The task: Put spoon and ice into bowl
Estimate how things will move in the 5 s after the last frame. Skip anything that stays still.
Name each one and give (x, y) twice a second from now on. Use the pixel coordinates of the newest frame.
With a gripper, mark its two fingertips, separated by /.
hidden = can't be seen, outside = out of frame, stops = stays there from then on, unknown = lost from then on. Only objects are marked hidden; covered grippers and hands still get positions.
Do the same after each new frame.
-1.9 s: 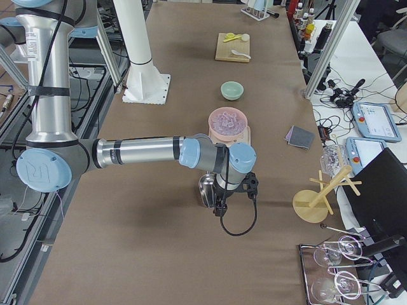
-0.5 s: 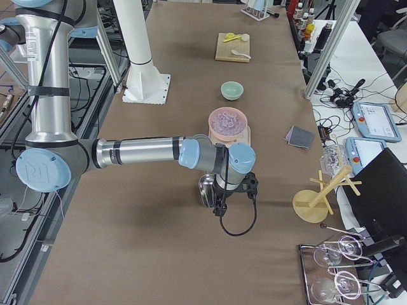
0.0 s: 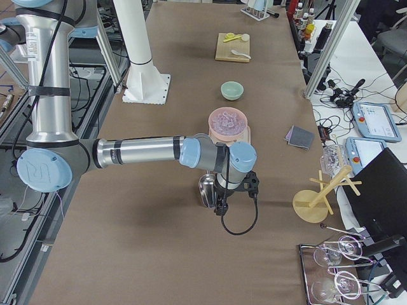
robot's left gripper: outside/(222, 1) outside/(222, 1) outside/(222, 1) outside/(222, 1) outside outside/(240, 5) (243, 20)/(241, 25) (245, 38)/(243, 43) (242, 50)/(241, 56) (241, 53)/(240, 58) (241, 54)/(239, 58)
robot's right gripper: (216, 189)/(217, 211) (216, 189)/(217, 210) (216, 188)/(217, 210) (216, 188)/(217, 210) (227, 171)/(231, 192) (240, 149)/(246, 168) (246, 137)/(251, 156) (246, 132)/(251, 150) (245, 129)/(251, 147) (245, 126)/(251, 144) (245, 125)/(250, 142)

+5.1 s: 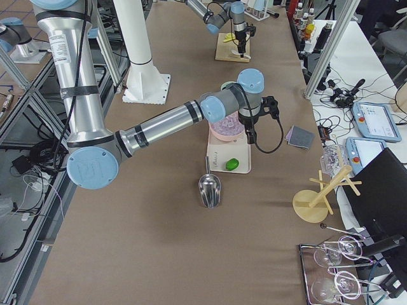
white spoon: (240, 54) (240, 54) (240, 54) (240, 54) (242, 53) (246, 51) (251, 48) stops
robot's left gripper: (241, 54)/(239, 58) (242, 53)/(240, 58) (242, 54)/(240, 58) (242, 56)/(241, 57) (244, 54)/(243, 55) (249, 49)/(249, 51) stops
robot's right gripper: (245, 125)/(250, 142) (244, 125)/(250, 142) (244, 125)/(250, 143) (244, 125)/(250, 143) (245, 125)/(250, 142) (245, 116)/(251, 133) (232, 106)/(240, 121) (224, 108)/(233, 120) (226, 111)/(234, 123) (226, 112)/(233, 123) (225, 116)/(232, 126)

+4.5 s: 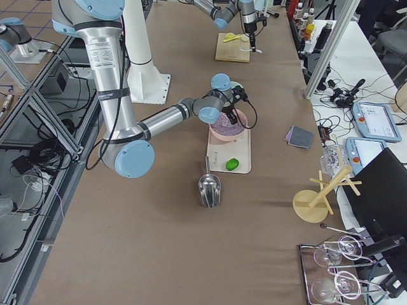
robot's right gripper: (225, 113)/(233, 123) (225, 116)/(232, 126) (226, 118)/(231, 126) (226, 120)/(230, 126) (226, 121)/(230, 127) (228, 123)/(228, 125) (228, 123)/(229, 125) (226, 120)/(230, 127) (225, 122)/(229, 129) stops

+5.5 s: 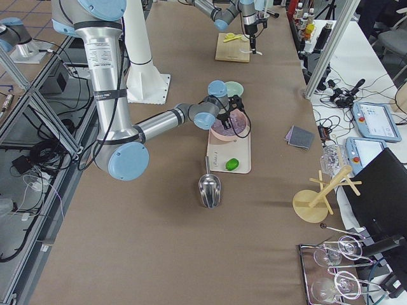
white spoon: (251, 52) hidden hidden hidden hidden (236, 90) stops
clear ice cube: (228, 128) (230, 119) (231, 110) (233, 102) (233, 97) (234, 92) (233, 89) (231, 91) stops
robot's left gripper: (252, 53)/(252, 54) (248, 60)/(248, 61) (240, 75)/(240, 76) (243, 81)/(243, 82) (241, 82)/(242, 84) (250, 65)/(250, 69) (256, 51)/(254, 55) (256, 50)/(254, 54) (258, 46)/(256, 51) (262, 25)/(261, 29) outside/(257, 1)
robot's right gripper: (224, 124)/(226, 128) (227, 111)/(229, 115) (230, 101)/(232, 105) (231, 99)/(232, 103) (231, 97)/(232, 101) (232, 89)/(233, 92) (233, 82)/(233, 85) (232, 82)/(232, 86) (234, 71)/(236, 83) (236, 80)/(239, 92) (233, 122)/(240, 135)

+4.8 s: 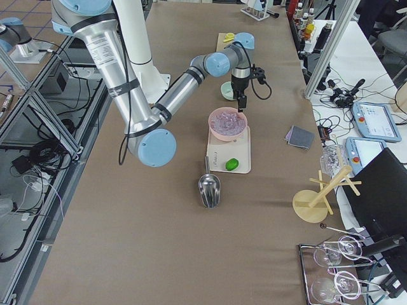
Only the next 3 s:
robot's left gripper: (261, 5)/(260, 8) outside outside outside outside stops
robot's right gripper: (235, 101)/(240, 113) (230, 152)/(238, 169) (221, 185)/(226, 207) (221, 194)/(222, 218) (218, 211)/(219, 235) (218, 209)/(219, 233) (218, 208)/(219, 232)

